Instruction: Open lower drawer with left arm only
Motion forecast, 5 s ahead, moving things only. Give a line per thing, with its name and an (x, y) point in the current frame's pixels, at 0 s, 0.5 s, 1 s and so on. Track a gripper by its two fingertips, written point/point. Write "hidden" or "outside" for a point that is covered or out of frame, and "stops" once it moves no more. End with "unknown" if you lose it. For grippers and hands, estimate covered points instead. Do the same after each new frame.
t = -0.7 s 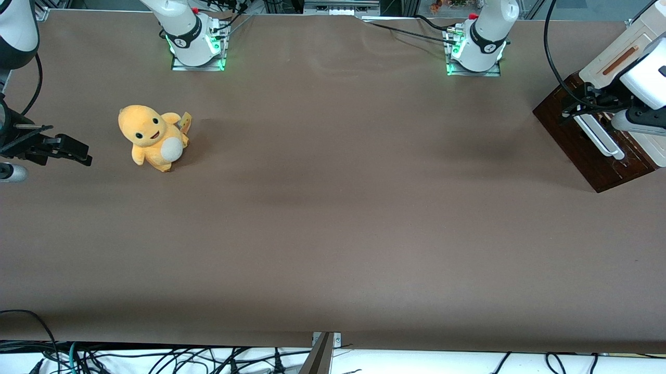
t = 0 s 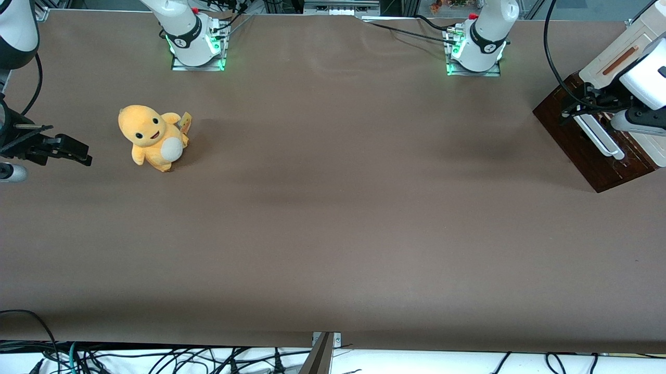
gripper: (560, 122)/(604, 128) (560, 122)/(604, 128) (560, 122)/(604, 128) (558, 125)/(602, 131) (541, 147)/(580, 152) (530, 149)/(568, 148) (558, 156)/(592, 150) (571, 159)/(602, 148) (583, 153)/(611, 141) (589, 150)/(604, 143) (599, 146)/(604, 144)

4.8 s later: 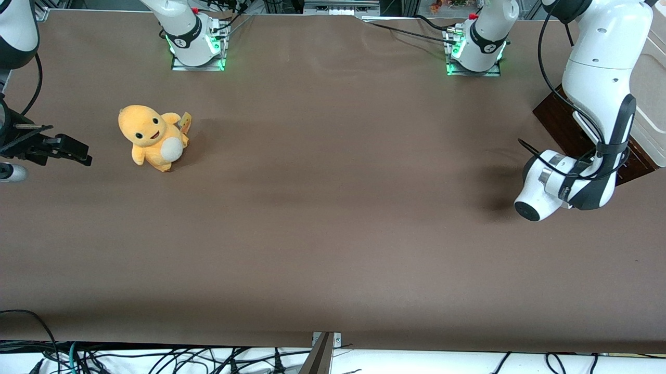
brown wooden drawer with white handle: (608, 131) (606, 131) (603, 132) (597, 133) (593, 134) stops
gripper: (599, 146)/(604, 144) (599, 146)/(604, 144) (593, 150)/(598, 147) (583, 154)/(588, 151) (575, 158)/(580, 155) (570, 160)/(575, 157) (548, 165)/(568, 154) (522, 178)/(552, 160) (539, 181)/(572, 164) (569, 193)/(605, 185) (560, 170)/(602, 173)

